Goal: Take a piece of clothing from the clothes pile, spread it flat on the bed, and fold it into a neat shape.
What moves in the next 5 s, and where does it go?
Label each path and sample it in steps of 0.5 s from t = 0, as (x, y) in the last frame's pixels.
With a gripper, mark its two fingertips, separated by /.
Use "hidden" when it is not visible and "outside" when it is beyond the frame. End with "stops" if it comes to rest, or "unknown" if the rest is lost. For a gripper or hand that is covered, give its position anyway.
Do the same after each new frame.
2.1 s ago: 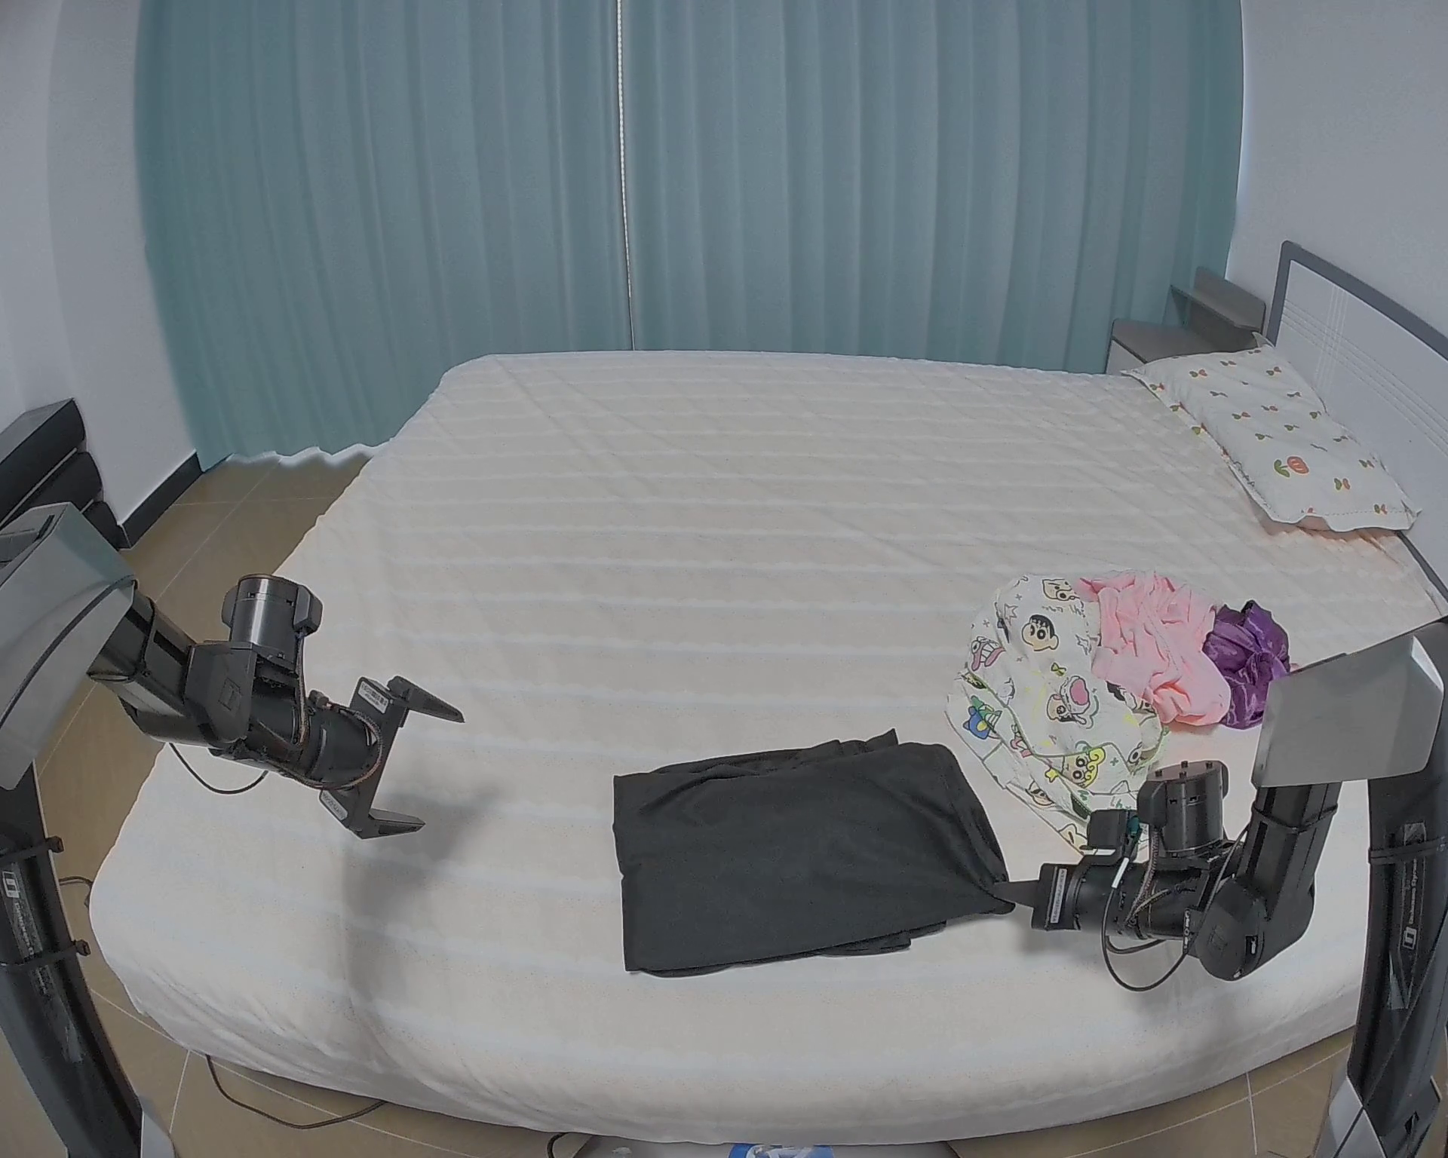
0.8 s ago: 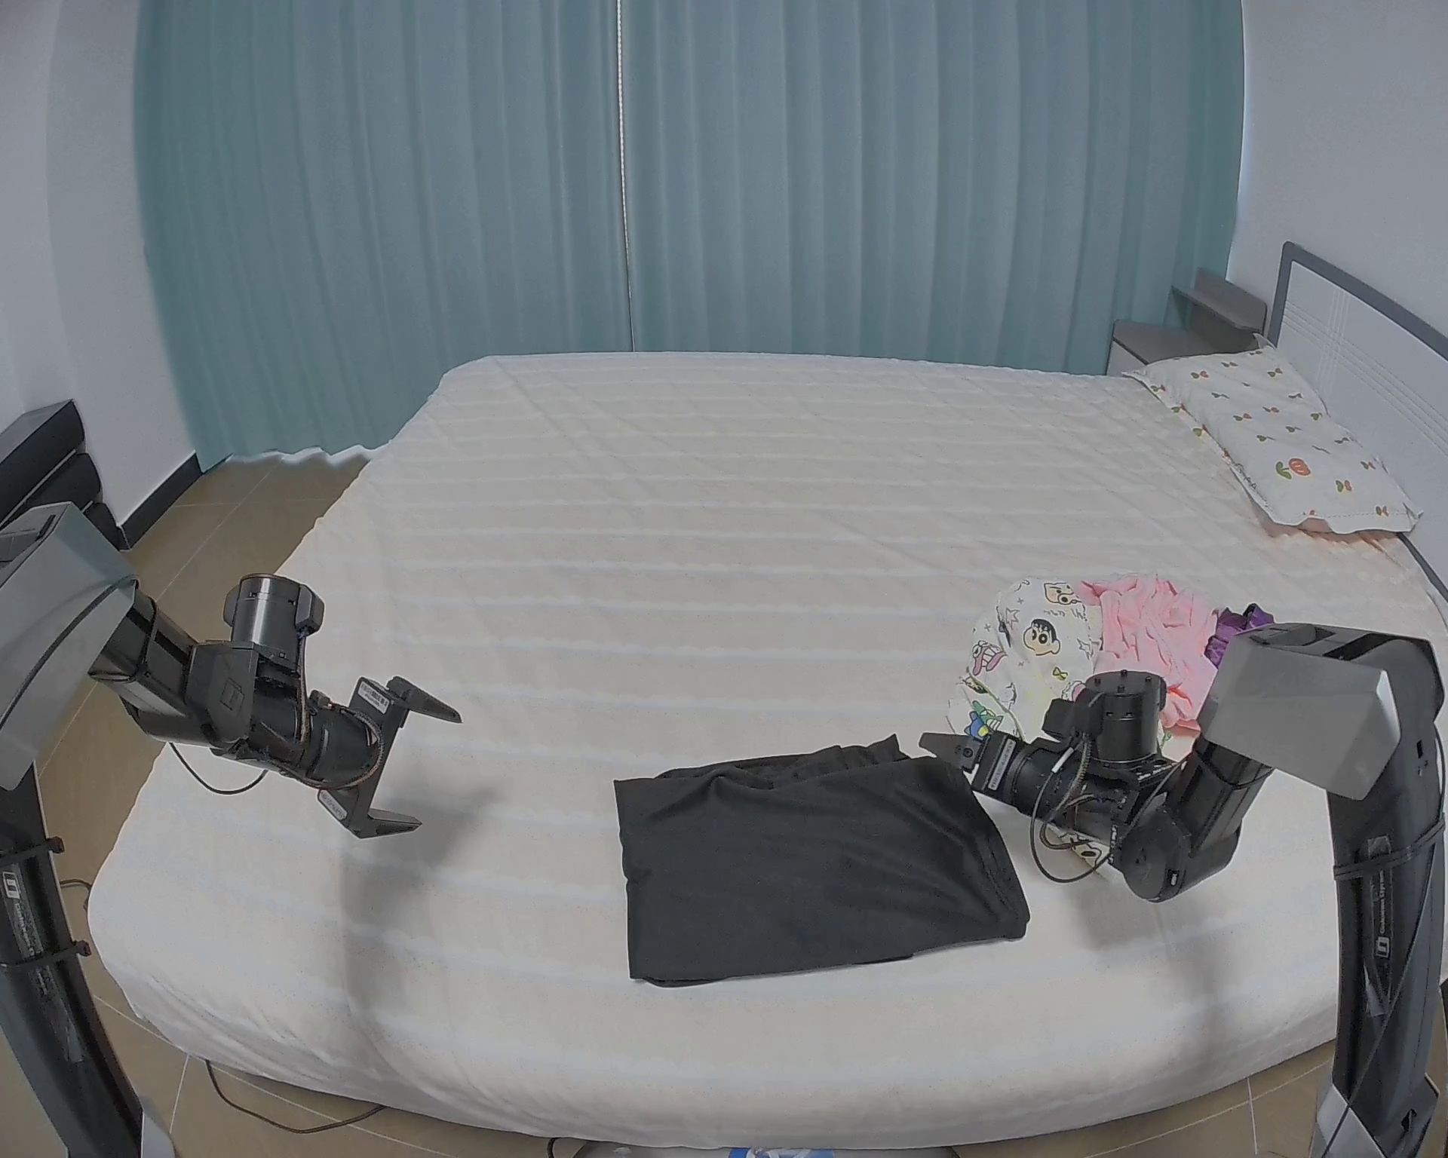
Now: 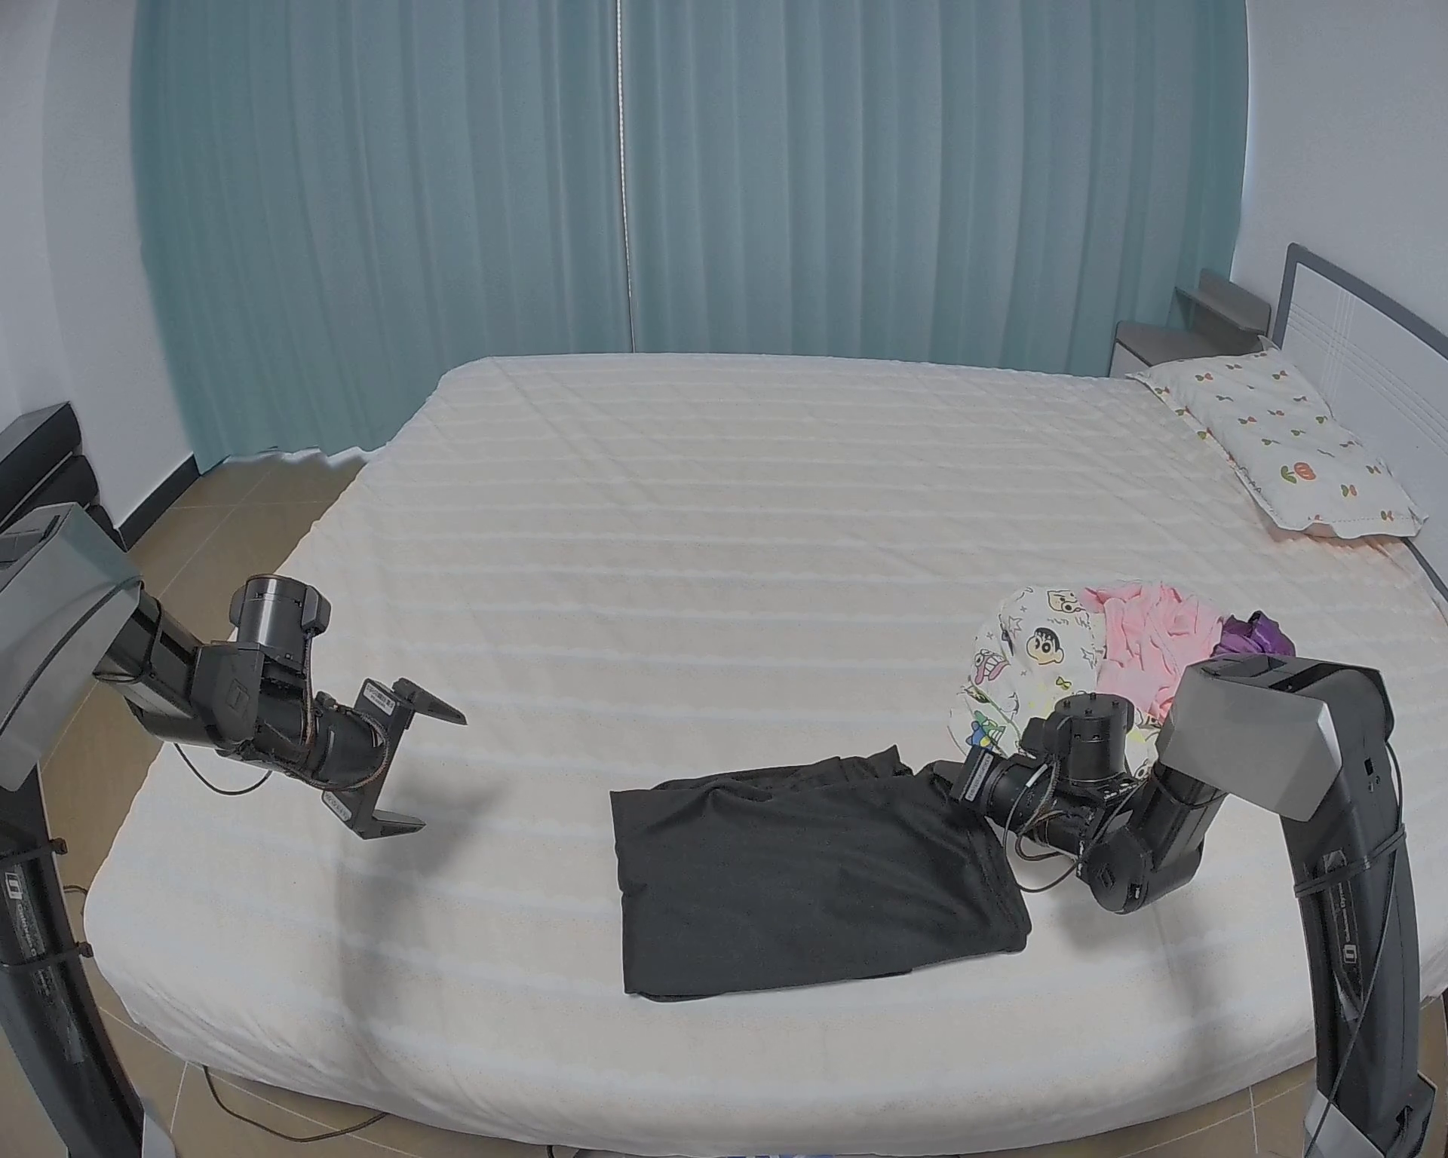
folded black garment: (810, 878) (810, 874) (810, 873) (808, 848) (808, 798) (792, 776) (744, 782) (722, 785) stops
robot's left gripper: (422, 819)/(462, 721) (423, 820)/(462, 721) (423, 820)/(462, 721) (423, 820)/(462, 721) (423, 821)/(463, 722) (445, 810)/(489, 712) (473, 804)/(531, 718) (527, 798)/(610, 754) (554, 811)/(633, 772) (575, 795)/(582, 791) (563, 789)/(569, 784)
robot's right gripper: (943, 756)/(947, 757) (969, 733)/(972, 735) (947, 712)/(1001, 751) (953, 728)/(1007, 766) (956, 727)/(1009, 765) (955, 726)/(1009, 764) (950, 729)/(1004, 766) (943, 737)/(998, 773) stops

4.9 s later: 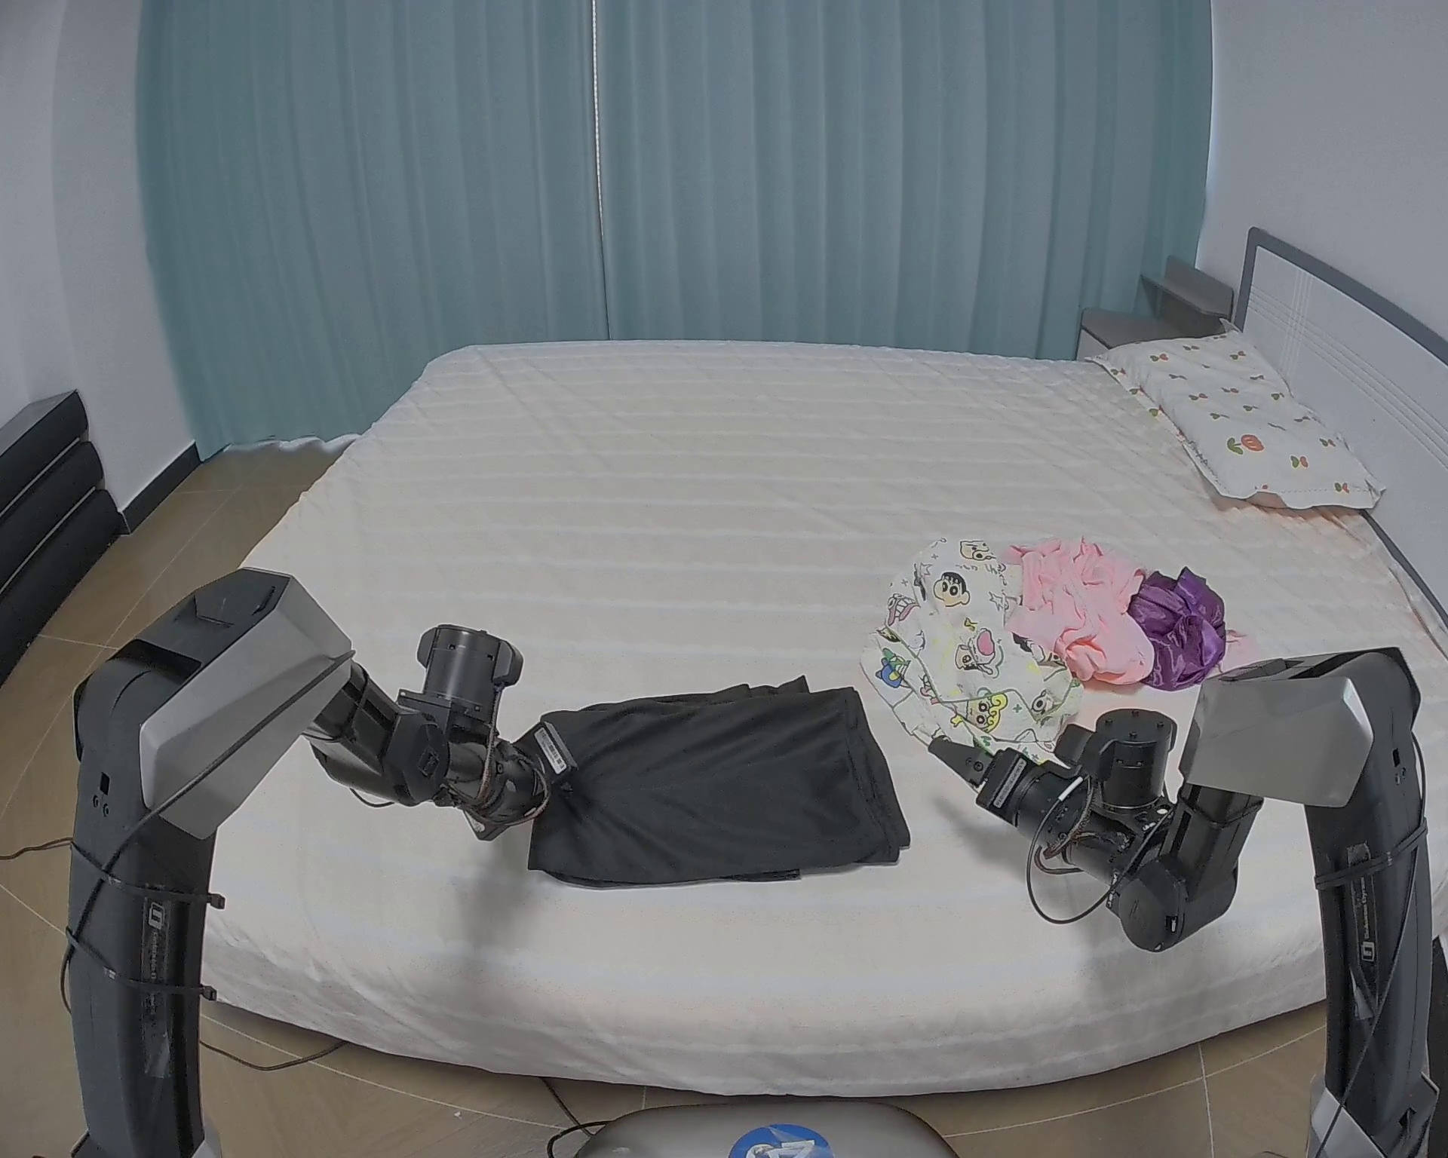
folded black garment: (715, 785) (715, 785) (709, 787) (698, 793) (694, 802) (690, 811) (688, 819) (688, 824) stops
robot's left gripper: (561, 792)/(567, 787) (557, 788)/(563, 782) (544, 780)/(550, 774) (527, 779)/(533, 773) (522, 777)/(528, 771) (522, 779)/(527, 773) (512, 797)/(538, 770) (477, 811)/(541, 743) (474, 798)/(536, 728) stops
robot's right gripper: (938, 738)/(993, 775) (942, 740)/(997, 776) (944, 744)/(998, 780) (943, 745)/(998, 781) (943, 745)/(998, 781) (943, 745)/(998, 782) (923, 753)/(979, 788) (837, 824)/(900, 847) (833, 861)/(891, 877) (879, 894)/(883, 894) (864, 906)/(925, 906)

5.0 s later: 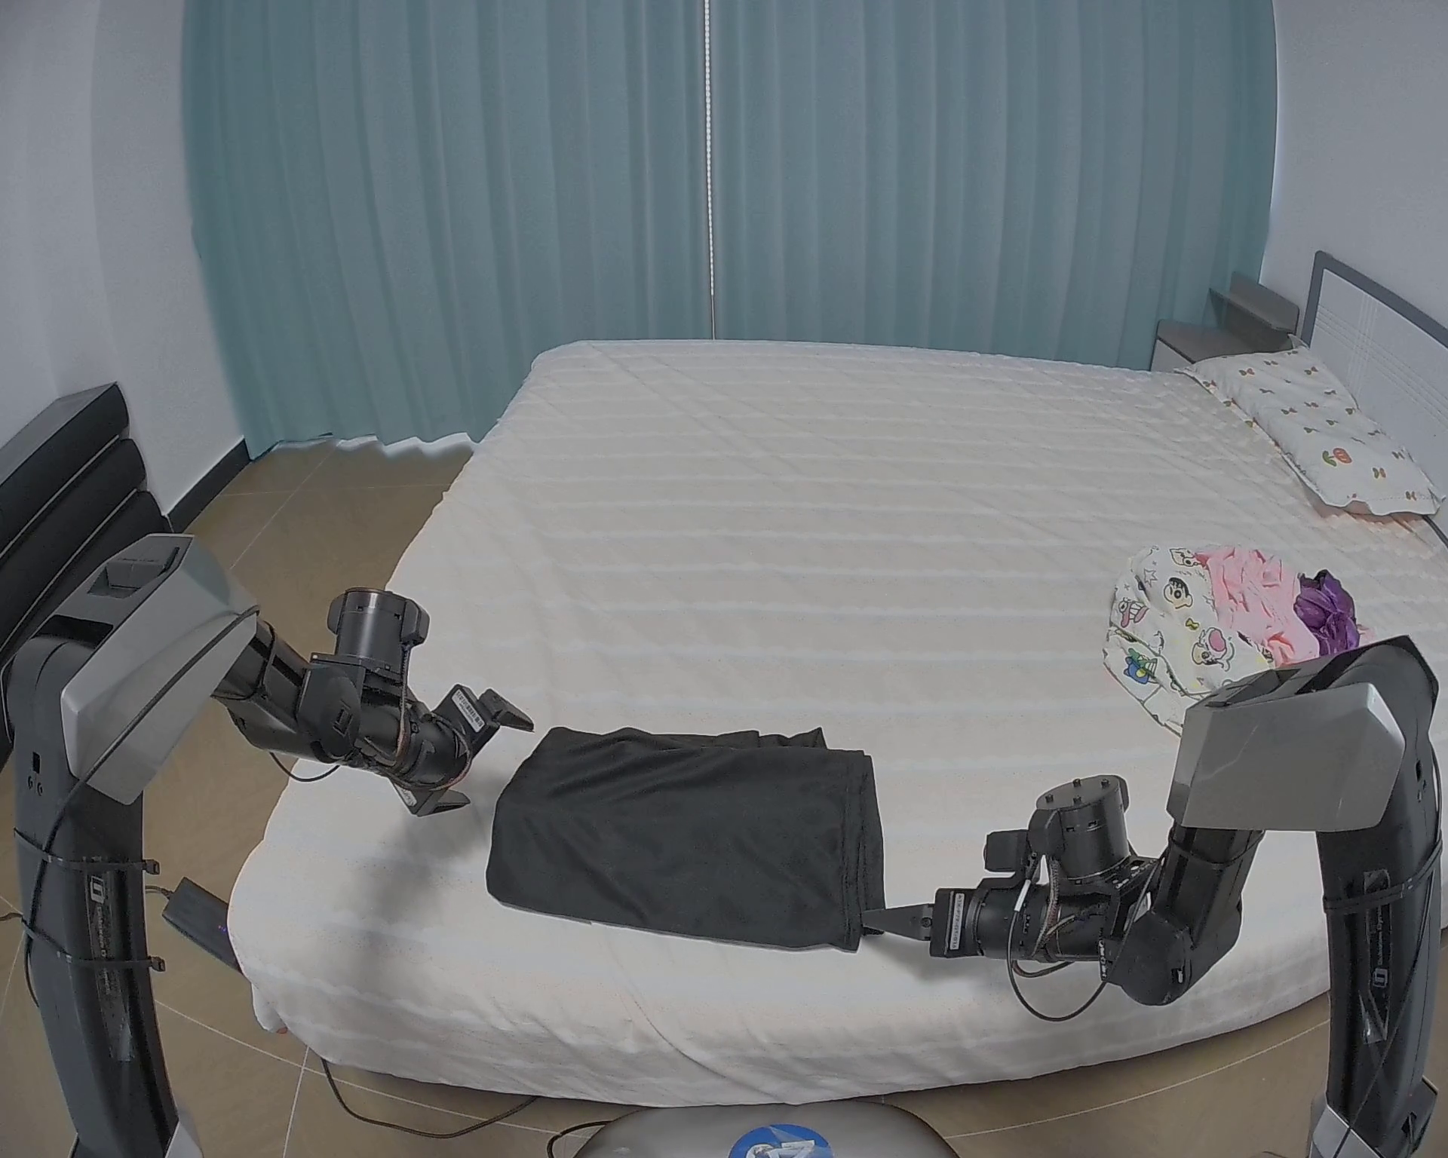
robot's left gripper: (469, 797)/(531, 726) (469, 794)/(530, 724) (468, 796)/(529, 725) (469, 799)/(529, 728) (469, 800)/(528, 727) (468, 803)/(526, 729) (468, 802)/(526, 728) (468, 802)/(527, 728) (467, 800)/(524, 725) (428, 720)/(487, 640) (277, 606)/(348, 520)
robot's right gripper: (864, 906)/(925, 906) (817, 910)/(891, 907) (872, 924)/(876, 924) (875, 927)/(909, 924) (846, 752)/(911, 780) (835, 737)/(899, 771) (862, 749)/(866, 751) (888, 724)/(891, 727) (892, 693)/(949, 738) (993, 671)/(1052, 718) (1185, 616)/(1242, 652)

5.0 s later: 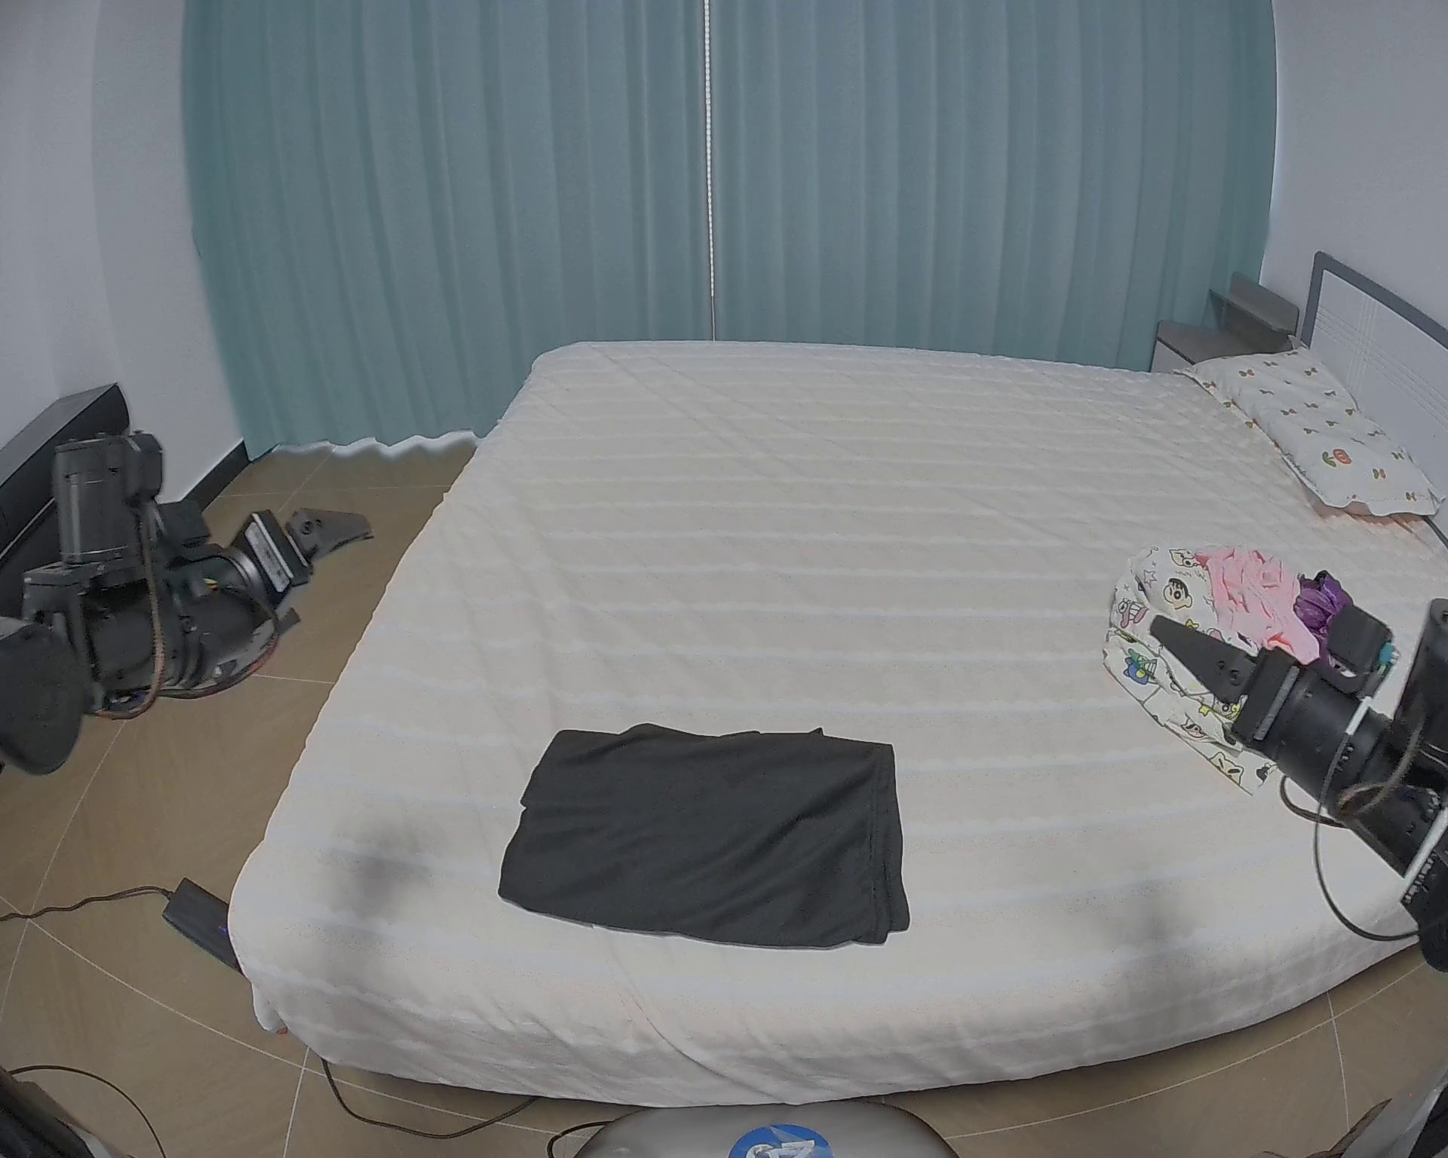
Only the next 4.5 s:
robot's left gripper: (277, 606)/(348, 520) (58, 664)/(133, 608) outside/(33, 866) outside/(81, 940) (60, 910)/(149, 964) (88, 948)/(190, 1025) (70, 964)/(175, 1022) stops
robot's right gripper: (1185, 616)/(1242, 652) (1369, 759)/(1414, 743) (1364, 957)/(1438, 884) (1382, 949)/outside (1438, 903)/outside (1375, 965)/outside (1357, 978)/(1434, 923) stops

